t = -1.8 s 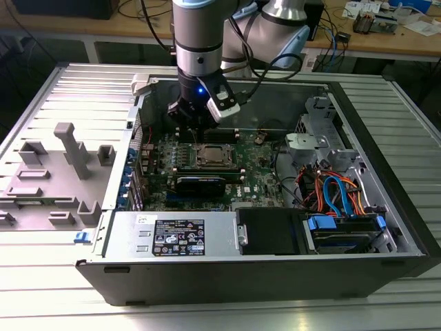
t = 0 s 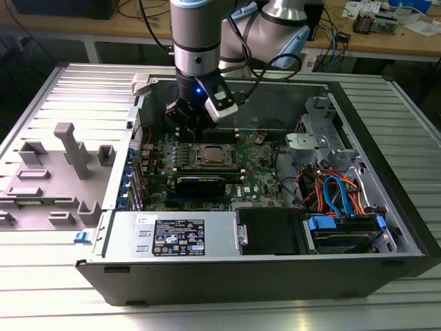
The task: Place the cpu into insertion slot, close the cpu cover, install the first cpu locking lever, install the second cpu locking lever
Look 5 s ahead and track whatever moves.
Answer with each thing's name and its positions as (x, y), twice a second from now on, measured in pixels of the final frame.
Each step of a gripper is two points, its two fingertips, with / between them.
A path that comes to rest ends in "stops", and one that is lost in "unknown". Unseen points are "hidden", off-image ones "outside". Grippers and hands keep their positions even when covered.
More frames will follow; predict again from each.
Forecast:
gripper: (200, 140)/(199, 140) (196, 140)/(196, 140) (192, 140)/(191, 140) (190, 140)/(190, 140) (190, 140)/(190, 140) (190, 138)/(190, 138) (190, 135)/(190, 135) (189, 134)/(188, 134) (186, 134)/(185, 134) (185, 132)/(184, 132) (184, 130)/(184, 130)

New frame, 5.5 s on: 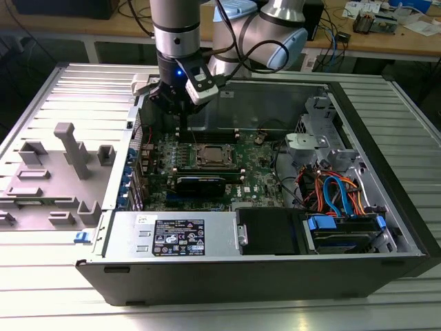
metal CPU locking lever: (194, 137) (195, 136) (196, 136) (200, 136) (205, 137) stops
gripper: (184, 127)/(184, 127) (185, 126)/(185, 126) (190, 126)/(189, 126) (194, 127)/(193, 127) (198, 127)/(197, 127) (199, 127)/(198, 127) (199, 128)/(199, 128) (200, 128)/(200, 128) (202, 130)/(202, 130) stops

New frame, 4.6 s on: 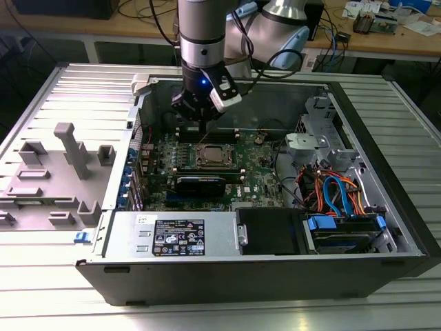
gripper: (203, 132)/(202, 132) (204, 131)/(204, 131) (205, 131)/(204, 131) (206, 131)/(205, 131) (206, 131)/(206, 131) (206, 132)/(206, 132) (211, 136)/(211, 136) (213, 137)/(212, 137) (214, 138)/(213, 138) stops

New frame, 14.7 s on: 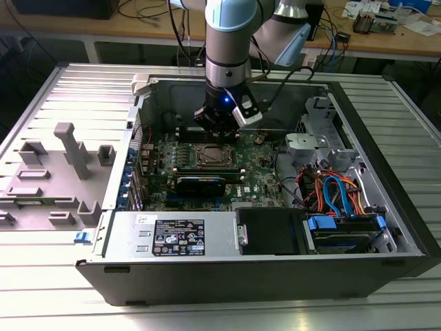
gripper: (220, 142)/(220, 142) (220, 142)/(220, 142) (221, 142)/(220, 142) (221, 144)/(220, 144) (221, 143)/(221, 143) (221, 145)/(221, 145) (221, 149)/(221, 149) stops

